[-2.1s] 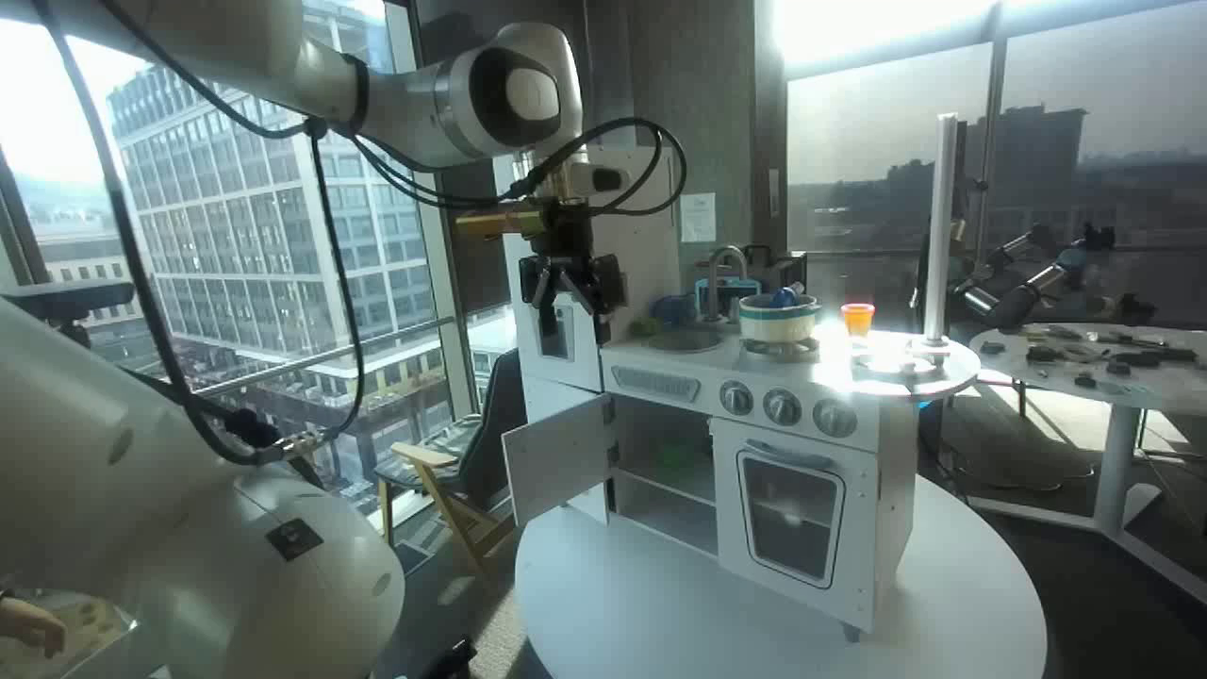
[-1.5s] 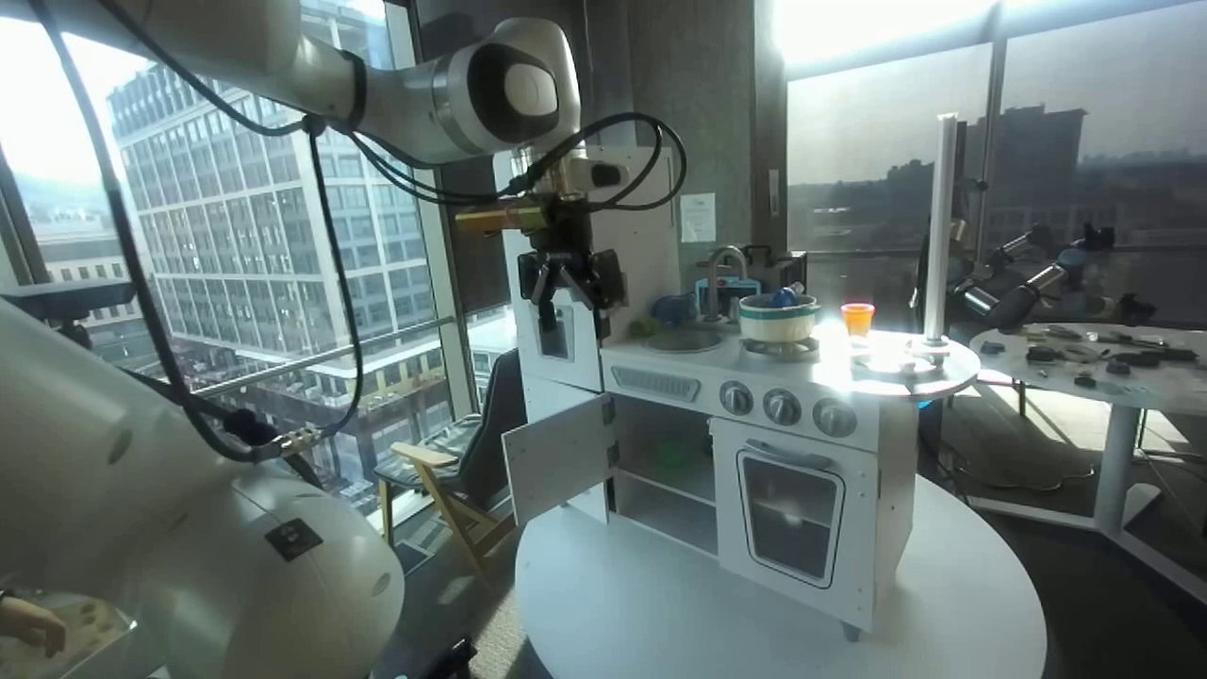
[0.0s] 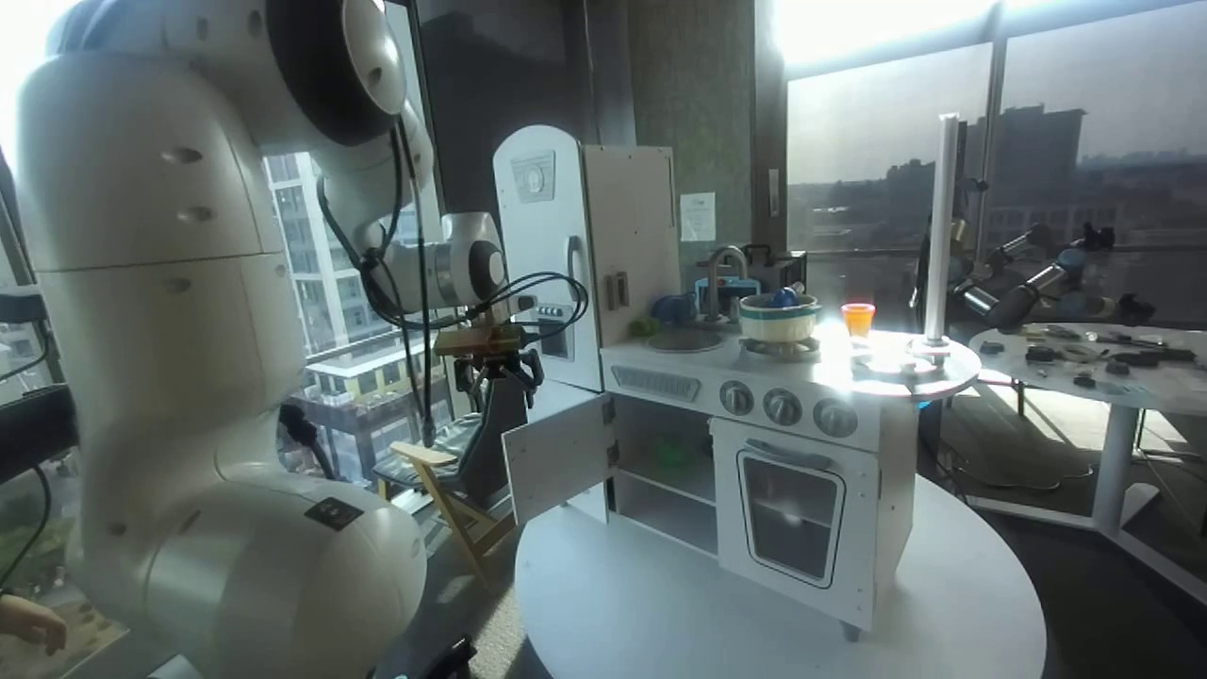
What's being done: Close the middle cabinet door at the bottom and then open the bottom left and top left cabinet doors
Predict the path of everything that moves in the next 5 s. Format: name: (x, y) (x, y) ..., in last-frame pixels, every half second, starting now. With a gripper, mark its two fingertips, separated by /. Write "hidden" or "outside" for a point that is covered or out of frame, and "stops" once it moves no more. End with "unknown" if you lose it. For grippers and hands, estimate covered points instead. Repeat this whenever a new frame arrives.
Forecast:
white cabinet door with gray handle: (560, 458) (563, 460) (574, 465) (604, 470) (639, 464) (652, 458) stops
gripper: (530, 406)/(483, 410) (535, 425)/(491, 428) (561, 431)/(518, 435) (594, 437)/(552, 443) (627, 432)/(585, 437) (649, 424)/(605, 435) (637, 430)/(592, 445) (636, 435)/(592, 450) (626, 479)/(583, 498) (597, 464)/(557, 485) (588, 436)/(549, 455)

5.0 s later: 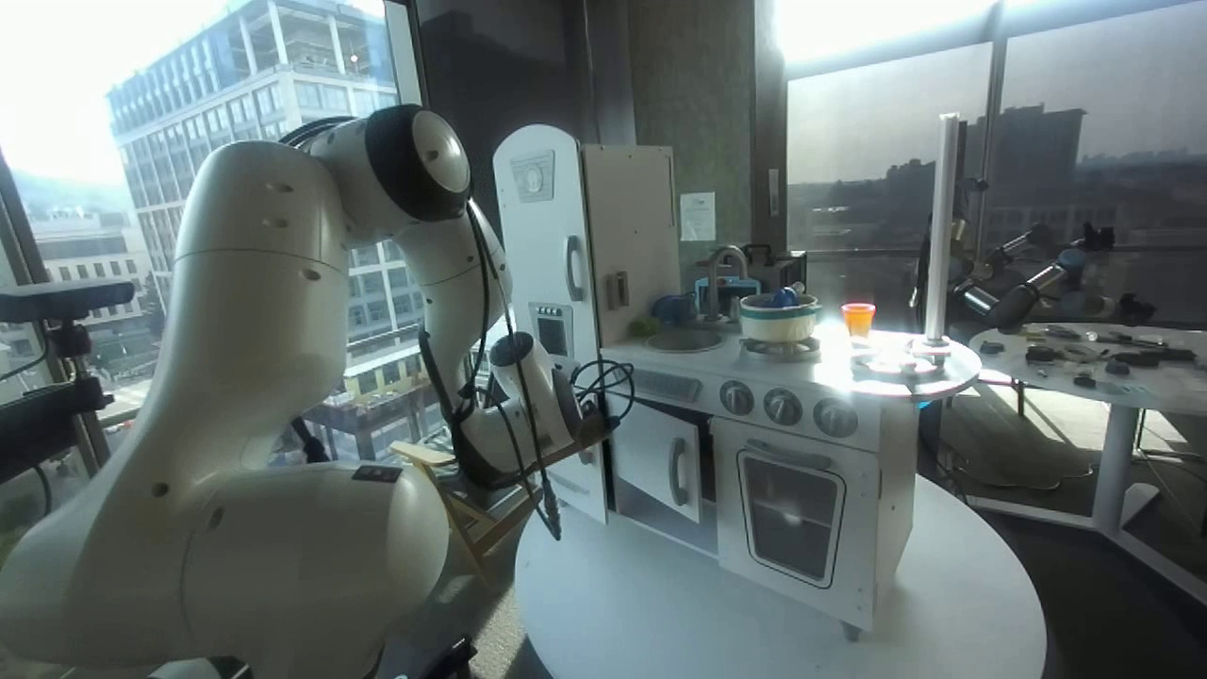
gripper: (588, 436)/(549, 455) (581, 428)/(543, 449) (574, 435)/(536, 455) (572, 428)/(535, 447) (578, 422)/(541, 440) (594, 433)/(556, 450) (593, 425)/(556, 442) (586, 430)/(550, 450) (574, 450)/(537, 472) (576, 477)/(538, 500) (589, 457)/(550, 480)

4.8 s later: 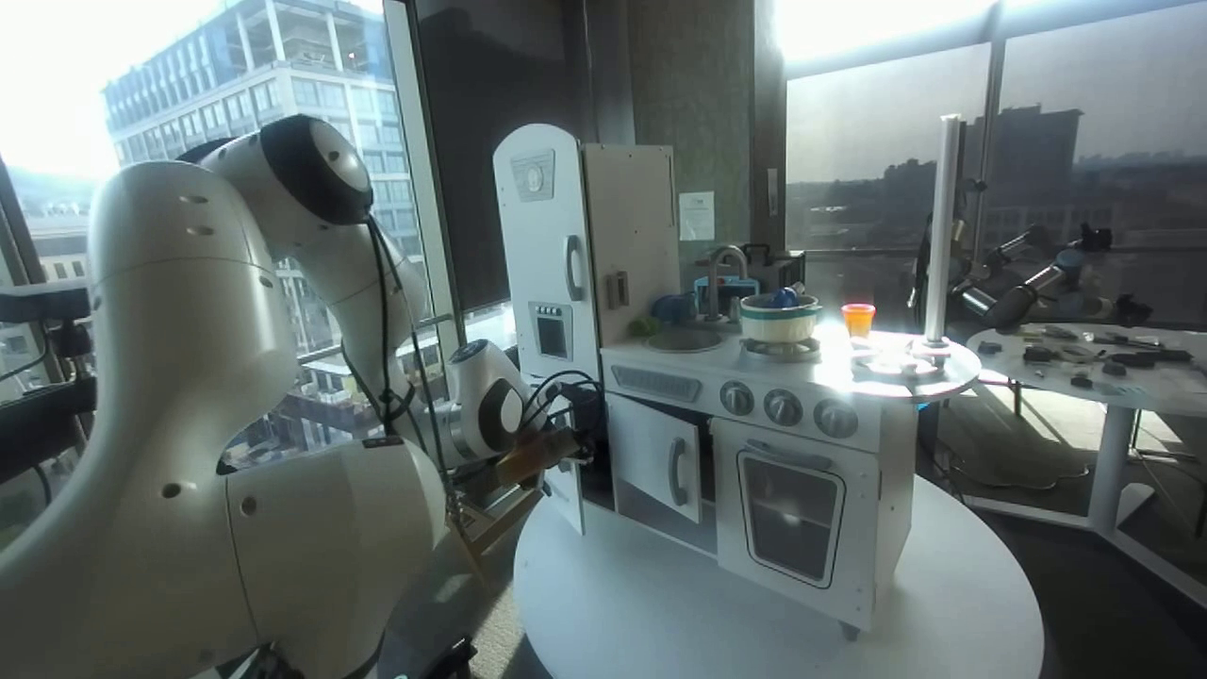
white rectangular toy fridge door: (554, 455) (554, 455) (554, 455) (554, 455) (554, 455) (554, 455) (554, 455) (554, 455) (554, 455) (535, 458) (507, 459)
gripper: (588, 470)/(548, 492) (585, 432)/(549, 457) (573, 410)/(541, 442) (566, 409)/(538, 445) (570, 410)/(541, 445) (580, 380)/(551, 415) (567, 386)/(532, 416) (567, 388)/(531, 414) (582, 399)/(547, 425) (544, 413)/(508, 437) (506, 420)/(471, 446)

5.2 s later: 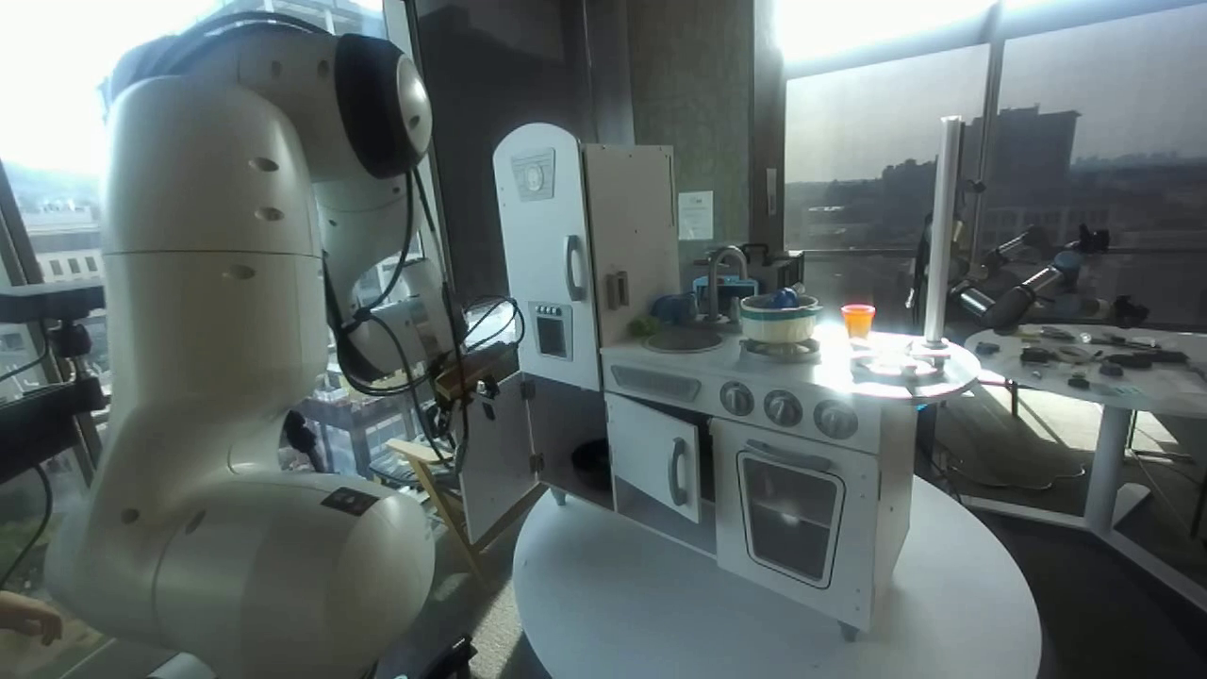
white rectangular toy fridge door: (496, 458) (478, 446) (477, 432) stops
white arched toy fridge door: (547, 260) (547, 260) (547, 260) (547, 260) (547, 260) (547, 260) (534, 263) (506, 268) (471, 272) (455, 270) (456, 264)
gripper: (488, 419)/(453, 446) (515, 362)/(482, 394) (556, 294)/(520, 326) (578, 241)/(547, 276) (618, 211)/(589, 247) (629, 234)/(600, 267) (613, 261)/(583, 293) (570, 307)/(537, 338) (541, 321)/(505, 354) (615, 337)/(581, 373) (631, 405)/(595, 444)

